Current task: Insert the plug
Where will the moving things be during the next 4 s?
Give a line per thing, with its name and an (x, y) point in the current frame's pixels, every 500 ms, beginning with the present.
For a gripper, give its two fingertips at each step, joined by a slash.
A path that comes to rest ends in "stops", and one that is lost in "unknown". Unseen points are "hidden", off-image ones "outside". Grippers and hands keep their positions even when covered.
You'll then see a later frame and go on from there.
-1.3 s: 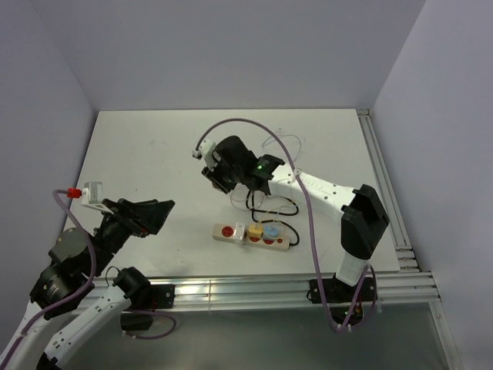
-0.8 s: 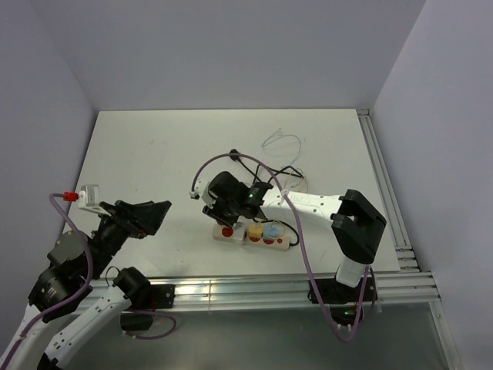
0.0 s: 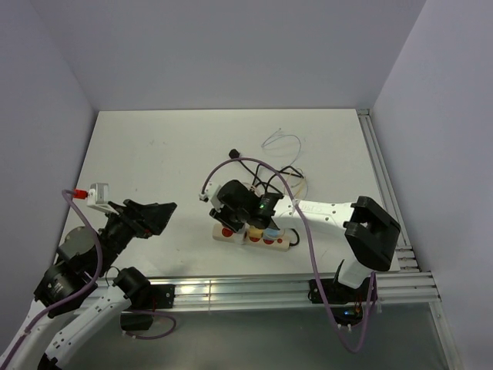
robot's left gripper: (157, 204)/(174, 202) (159, 204)/(176, 202) (159, 204)/(176, 202) (159, 204)/(175, 202) (158, 204)/(174, 203) (158, 205)/(174, 204) (156, 204)/(172, 203) (159, 203)/(176, 202) (186, 203)/(200, 204)
robot's right gripper: (224, 224)/(228, 218) (225, 227)/(229, 220) (223, 228)/(227, 221) (224, 229)/(226, 222) (225, 230)/(227, 222) (227, 232)/(229, 225) (226, 232)/(228, 224) (225, 228)/(234, 203) (231, 219)/(250, 200)

